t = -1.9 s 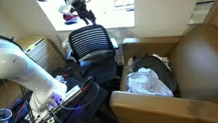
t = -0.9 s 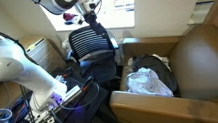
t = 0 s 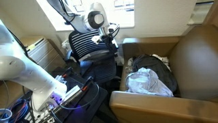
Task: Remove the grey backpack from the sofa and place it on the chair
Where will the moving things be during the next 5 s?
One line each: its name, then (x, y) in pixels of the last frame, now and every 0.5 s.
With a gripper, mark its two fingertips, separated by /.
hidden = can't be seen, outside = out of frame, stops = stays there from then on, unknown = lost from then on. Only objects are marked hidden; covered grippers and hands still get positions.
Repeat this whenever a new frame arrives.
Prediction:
dark grey backpack: (155, 73) (155, 73) (155, 73) (155, 73) (155, 73) (155, 73) (155, 73) (155, 73) (155, 73) (155, 68) (154, 58)
light blue shirt: (147, 83) (147, 83) (147, 83) (147, 83) (147, 83) (147, 83) (147, 83) (147, 83) (147, 83) (145, 81) (142, 82)
gripper: (116, 56)/(111, 53) (127, 50)/(124, 47) (129, 53)/(125, 50) (137, 60)/(132, 58) (138, 58)/(134, 57) (143, 62)/(136, 61) (142, 63)/(135, 62) (142, 64)/(136, 63) (139, 64)/(138, 64) (144, 55)/(143, 55) (152, 39)/(152, 39)

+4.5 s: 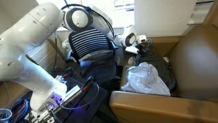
dark grey backpack: (155, 69) (154, 59) (152, 49) (152, 37) (156, 19) (145, 15) (117, 20) (109, 34) (99, 46) (98, 47) (100, 47)
light blue shirt: (145, 81) (142, 82) (140, 83) (138, 84) stops
gripper: (143, 57)/(143, 57) (152, 40)/(151, 40) (157, 29)/(156, 28) (150, 9)/(149, 8) outside outside outside (99, 9)/(99, 9) (87, 33)/(87, 33) (92, 30)/(92, 30) (94, 31)/(93, 31)

